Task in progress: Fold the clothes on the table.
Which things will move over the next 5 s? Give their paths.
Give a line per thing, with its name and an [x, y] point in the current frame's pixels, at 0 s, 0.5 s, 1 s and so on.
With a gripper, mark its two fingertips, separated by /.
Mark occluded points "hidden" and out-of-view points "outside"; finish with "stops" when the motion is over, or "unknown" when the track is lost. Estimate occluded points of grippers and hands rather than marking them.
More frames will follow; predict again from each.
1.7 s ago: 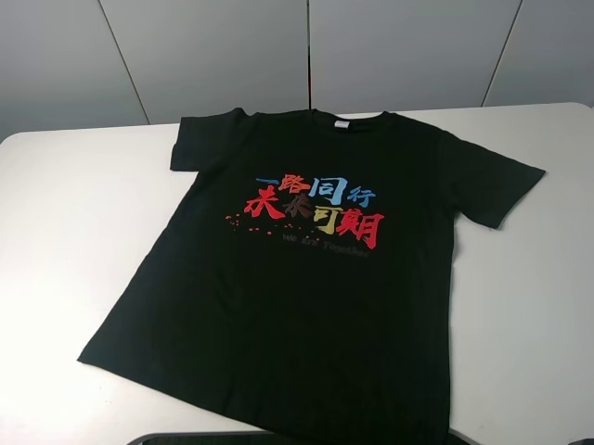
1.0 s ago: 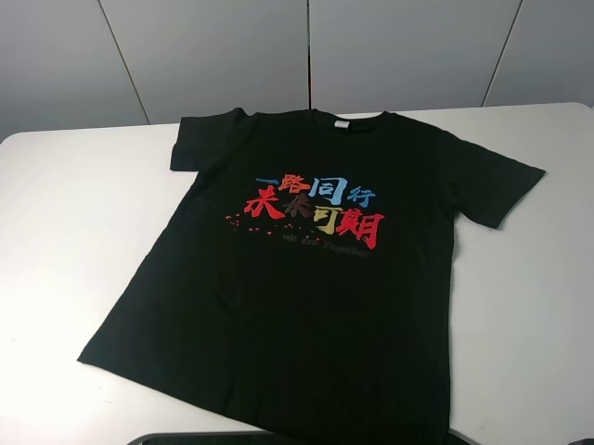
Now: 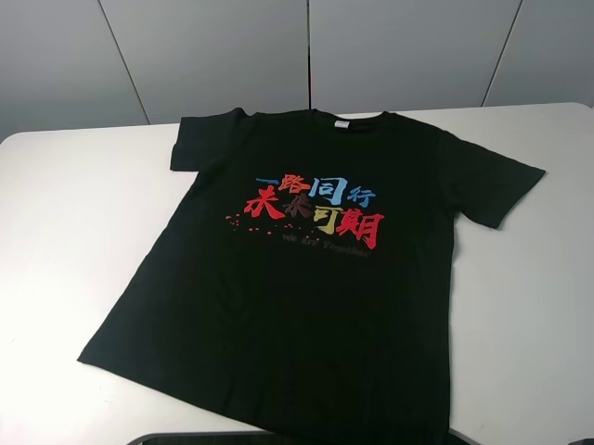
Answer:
left gripper: outside outside outside outside [117, 109]/[122, 102] [177, 153]/[185, 150] [189, 169]/[202, 172] [196, 183]/[212, 190] [189, 193]/[206, 198] [181, 203]/[200, 206] [181, 204]/[200, 207]
right gripper: outside outside outside outside [482, 117]/[488, 124] [447, 195]/[454, 199] [454, 212]/[462, 216] [457, 224]/[466, 228] [449, 221]/[459, 226] [441, 217]/[452, 224] [439, 216]/[450, 223]

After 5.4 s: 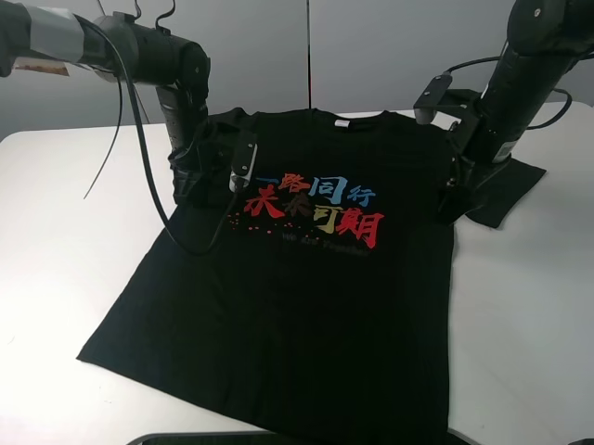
left gripper: [181, 204]/[200, 207] [185, 198]/[203, 202] [187, 194]/[206, 200] [188, 194]/[206, 201] [190, 196]/[207, 202] [190, 195]/[207, 202] [188, 195]/[206, 202] [189, 196]/[204, 202] [191, 200]/[200, 202] stops
right gripper: [438, 216]/[449, 222] [437, 216]/[448, 222] [434, 228]/[446, 234] [439, 250]/[451, 257] [432, 254]/[447, 263] [426, 247]/[440, 254] [429, 235]/[442, 241] [426, 236]/[439, 243] [425, 234]/[435, 240] [429, 231]/[436, 234] [432, 228]/[439, 232]

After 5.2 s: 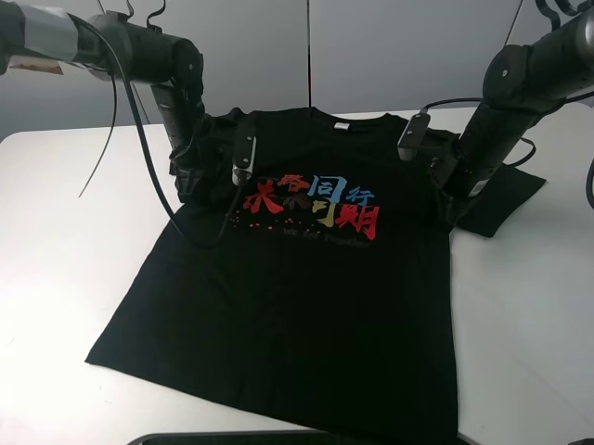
black printed T-shirt: [306, 263] [306, 264] [306, 251] [307, 231] [317, 135] [309, 172] [271, 251] [274, 238] [277, 225] [278, 216] [279, 217]
left gripper: [186, 203]/[192, 204] [184, 203]/[191, 204] [191, 185]/[197, 185] [197, 159]/[202, 159] [161, 81]/[168, 79] [115, 139]/[124, 135] [29, 311]/[69, 286] [69, 292]/[98, 275] [109, 273]/[127, 264] [139, 259]/[149, 255] [138, 244]/[153, 230]
right gripper: [433, 227]/[440, 231] [433, 226]/[440, 230] [434, 203]/[441, 206] [437, 169]/[444, 173] [448, 51]/[456, 55] [428, 100]/[436, 106] [435, 246]/[441, 252] [417, 216]/[423, 221] [399, 186]/[405, 191] [383, 165]/[389, 170] [380, 123]/[397, 130]

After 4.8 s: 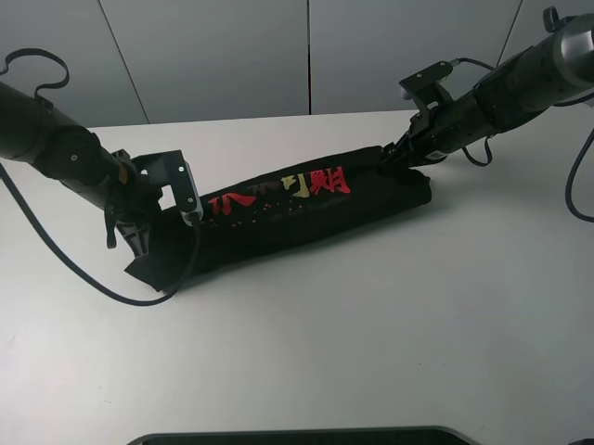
black printed T-shirt: [278, 217] [280, 218] [280, 218] [275, 218] [270, 218] [298, 228] [362, 224] [341, 240] [321, 266] [310, 279] [307, 281]
left gripper: [141, 258]/[151, 253] [134, 228]/[156, 205] [83, 152]/[113, 115] [75, 148]/[107, 110] [68, 144]/[101, 106] stops
right gripper: [378, 166]/[385, 172] [383, 76]/[409, 85] [418, 170]/[444, 168] [400, 171]/[416, 186] [383, 172]/[389, 205] [409, 180]/[412, 205] [472, 143]/[473, 160] [386, 154]/[390, 170] [317, 212]/[334, 235] [255, 251]/[275, 281] [201, 274]/[212, 309]

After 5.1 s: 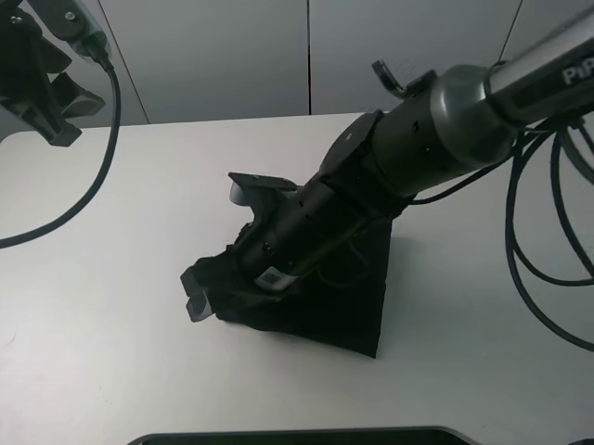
left gripper: [67, 143]/[99, 105] [67, 142]/[100, 105] [68, 142]/[100, 105] [68, 141]/[101, 104] [68, 140]/[101, 103] [39, 114]/[74, 69] outside outside outside outside outside
right gripper: [188, 280]/[197, 315] [186, 276]/[199, 304] [184, 272]/[202, 294] [170, 279]/[194, 292] [148, 294]/[179, 296] [120, 257]/[163, 261] outside outside outside outside outside

